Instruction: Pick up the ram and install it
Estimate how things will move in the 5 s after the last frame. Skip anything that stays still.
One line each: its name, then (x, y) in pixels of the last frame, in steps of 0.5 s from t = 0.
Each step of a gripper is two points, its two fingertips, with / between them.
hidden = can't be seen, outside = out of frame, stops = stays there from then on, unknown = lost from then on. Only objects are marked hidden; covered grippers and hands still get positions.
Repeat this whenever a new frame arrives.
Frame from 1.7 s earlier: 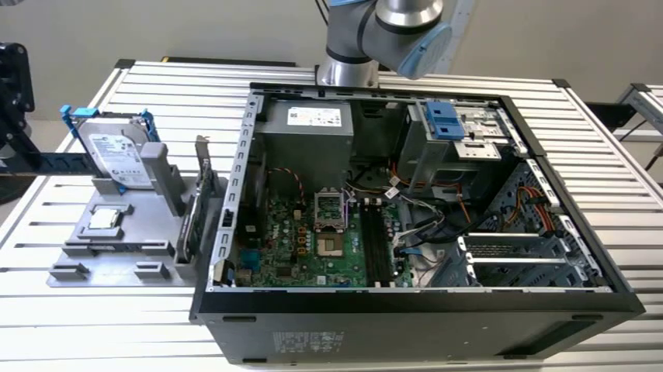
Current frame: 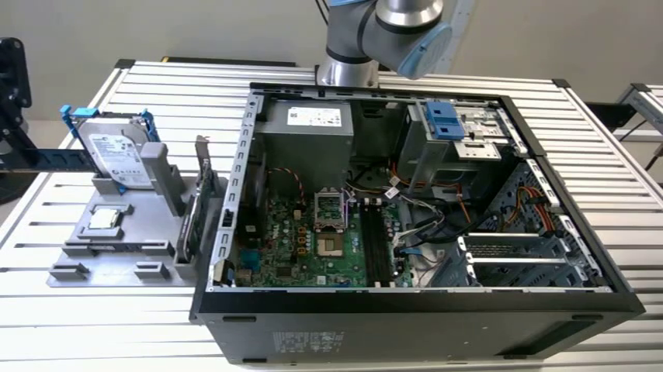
RAM stick: (13, 160) (22, 160) (31, 161) (39, 161) (48, 161) (57, 161) (65, 161) (73, 161) (82, 161) (91, 161) (99, 161)
gripper: (26, 164)/(26, 164) (32, 164)/(32, 164) (40, 164)/(40, 164) (49, 164)/(49, 164) (58, 164)/(58, 164) (68, 164)/(68, 164) (77, 164)/(77, 164) (87, 165)/(87, 165) (95, 165)/(95, 165) (104, 165)/(104, 165) (113, 165)/(113, 165)

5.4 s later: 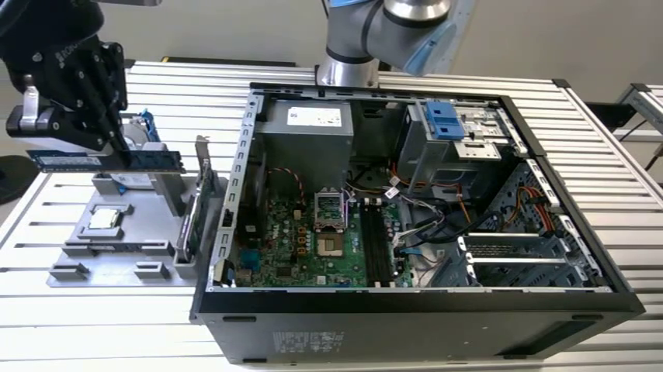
RAM stick: (107, 161) (116, 161) (125, 161) (134, 162) (142, 162) (151, 162) (160, 162) (168, 162) (177, 162) (186, 162) (196, 162)
gripper: (120, 165)/(120, 165) (129, 165)/(129, 165) (138, 165)/(138, 165) (147, 165)/(147, 165) (155, 165)/(155, 165) (164, 165)/(164, 165) (173, 166)/(173, 166) (183, 166)/(183, 166) (191, 166)/(191, 166) (200, 166)/(200, 166) (209, 166)/(209, 166)

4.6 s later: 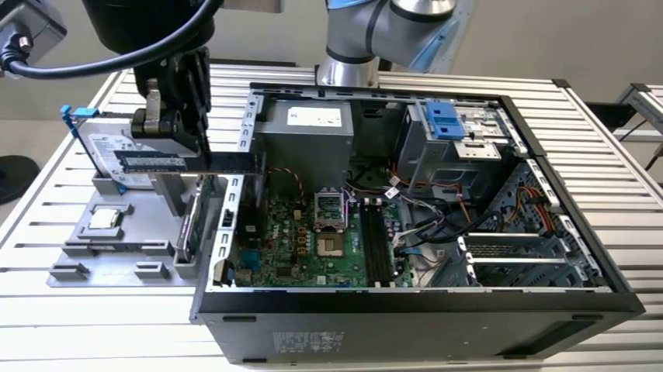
RAM stick: (189, 162) (197, 162) (206, 163) (213, 163) (222, 163) (230, 163) (239, 163) (247, 163) (256, 163) (265, 163) (273, 163)
gripper: (202, 166)/(202, 166) (210, 166)/(210, 166) (217, 166)/(217, 166) (224, 166)/(224, 166) (232, 166)/(232, 166) (241, 166)/(241, 166) (250, 166)/(250, 166) (260, 167)/(260, 167) (269, 167)/(269, 167) (276, 167)/(276, 167) (284, 167)/(284, 167)

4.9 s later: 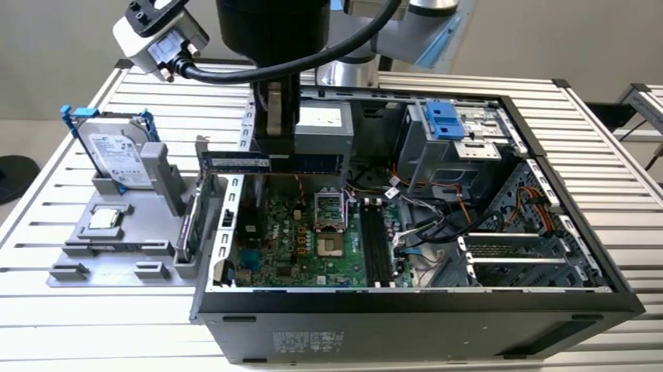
RAM stick: (271, 163) (278, 163) (284, 163) (290, 163) (297, 163) (307, 163) (317, 163) (333, 163) (345, 163) (358, 164) (370, 164)
gripper: (282, 167)/(282, 167) (290, 167)/(290, 167) (297, 167)/(297, 167) (303, 167)/(303, 167) (308, 167)/(308, 167) (315, 167)/(315, 167) (328, 167)/(328, 167) (343, 168)/(343, 168) (355, 168)/(355, 168) (366, 168)/(366, 168) (377, 168)/(377, 168)

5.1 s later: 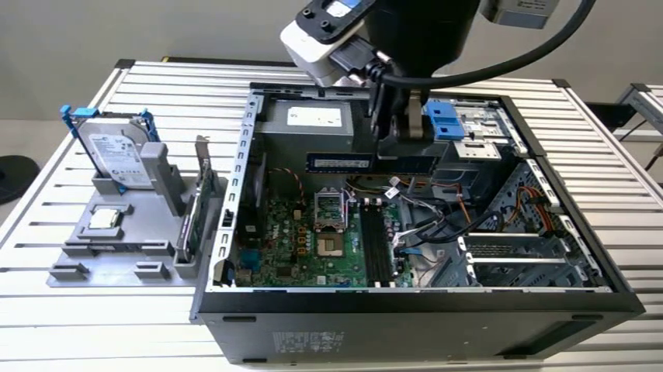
RAM stick: (372, 164) (383, 164) (395, 164) (407, 164) (419, 165) (432, 165) (442, 165) (449, 165) (450, 165) (449, 162) (447, 159)
gripper: (379, 168)/(379, 168) (390, 168)/(390, 168) (402, 168)/(402, 168) (414, 168)/(414, 168) (426, 168)/(426, 168) (438, 169)/(438, 169) (448, 169)/(448, 169) (454, 169)/(454, 169) stops

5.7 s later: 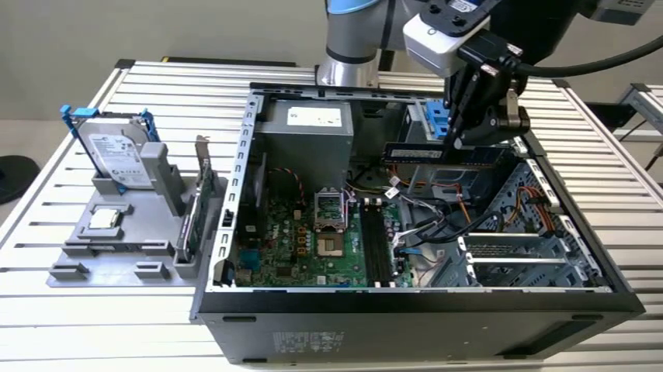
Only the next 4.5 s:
RAM stick: (443, 154) (441, 149) (439, 145) (438, 140) (435, 136) (433, 132) (432, 128) (430, 125) (428, 122) (427, 118)
gripper: (451, 158)/(451, 158) (448, 154)/(448, 154) (446, 149)/(446, 149) (444, 145)/(444, 145) (442, 140)/(442, 140) (440, 136)/(440, 136) (438, 133)/(438, 133) (437, 129)/(437, 129) (435, 126)/(435, 126) (433, 123)/(433, 123)

